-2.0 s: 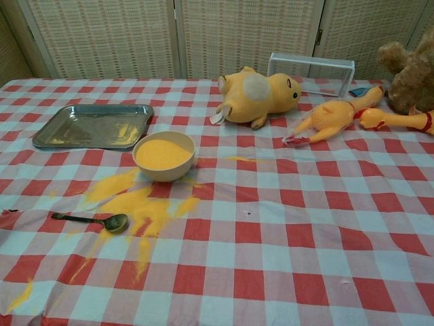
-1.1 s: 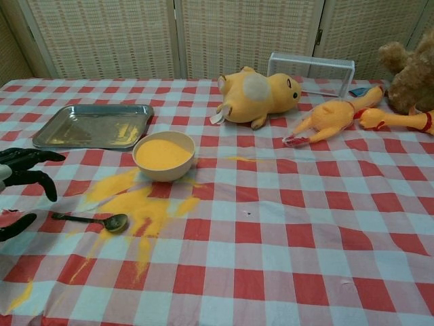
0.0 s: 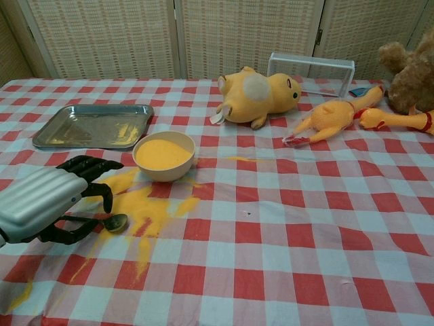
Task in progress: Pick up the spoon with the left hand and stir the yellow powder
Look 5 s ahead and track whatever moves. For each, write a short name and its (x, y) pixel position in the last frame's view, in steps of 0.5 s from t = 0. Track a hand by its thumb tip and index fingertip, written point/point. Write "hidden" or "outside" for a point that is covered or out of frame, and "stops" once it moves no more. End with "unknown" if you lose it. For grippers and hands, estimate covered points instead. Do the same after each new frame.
metal spoon: (94, 221) (93, 223) (92, 223) (93, 222) (90, 220) (85, 211) (78, 183) (100, 146) (145, 132) (152, 134) (157, 138)
left robot hand: (97, 221)/(108, 212) (98, 222)/(102, 220) (97, 223)/(102, 220) (98, 221)/(103, 219) (97, 221)/(101, 219) (91, 213)/(96, 210) (84, 186)/(88, 182) (107, 149)/(111, 145) (148, 134)/(152, 131) (154, 137)/(158, 134) (157, 139)/(162, 135)

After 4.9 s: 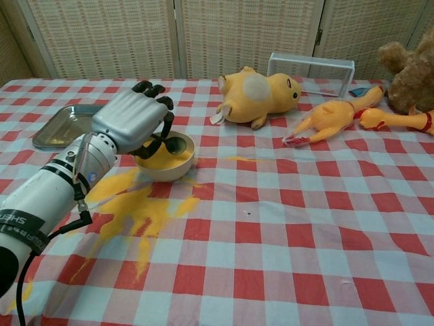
metal spoon: (157, 137) (157, 143) (158, 146) (158, 147) (155, 149) stops
left robot hand: (159, 141)/(163, 137) (147, 134)/(155, 127) (135, 134)/(147, 122) (125, 142)/(139, 129) (123, 146)/(130, 141) (121, 150)/(133, 138) (113, 152)/(128, 136) (113, 156)/(125, 143) (118, 156)/(128, 146) (121, 155)/(130, 147) (122, 154)/(129, 148)

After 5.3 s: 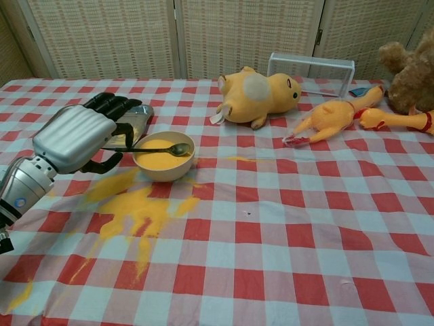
metal spoon: (155, 149) (155, 149) (156, 149) (156, 150) (153, 155) (152, 154) (151, 152) (149, 144) (147, 137) (146, 142) (144, 144)
left robot hand: (121, 153)/(129, 148) (123, 153)/(129, 148) (122, 149)/(127, 146) (121, 148)/(126, 145) (118, 148)/(121, 146) (116, 145)/(119, 143) (115, 144)/(119, 142) (114, 139)/(118, 136) (111, 129)/(115, 127) stops

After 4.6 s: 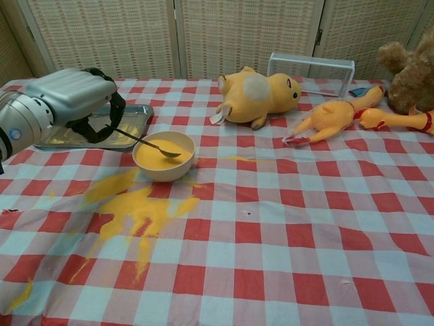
metal spoon: (146, 143) (144, 145) (143, 139) (144, 135) (144, 139) (138, 140) (140, 129) (143, 132) (142, 139) (143, 147) (145, 134)
left robot hand: (111, 128)/(114, 126) (108, 132)/(112, 129) (108, 128)/(112, 125) (109, 125)/(113, 123) (109, 128)/(113, 126) (105, 128)/(109, 126) (106, 119)/(110, 116) (110, 121)/(114, 118) (109, 128)/(113, 125) (108, 134)/(113, 131) (112, 121)/(116, 118)

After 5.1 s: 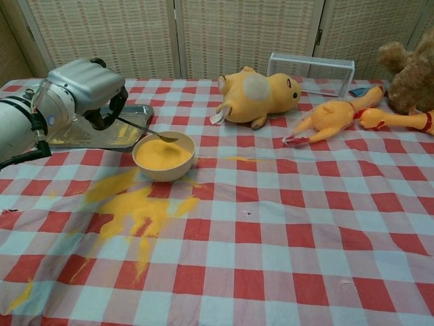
metal spoon: (146, 130) (143, 138) (136, 141) (136, 146) (133, 135) (131, 136) (133, 135) (135, 122) (120, 104) (102, 111) (114, 128)
left robot hand: (113, 118)/(117, 115) (111, 126)/(115, 123) (101, 127)/(106, 125) (102, 133)/(106, 130) (99, 125)/(103, 122) (95, 126)/(99, 123) (95, 126)/(99, 123) (97, 114)/(101, 111) (83, 103)/(88, 99) (70, 113)/(75, 109) (80, 119)/(83, 107)

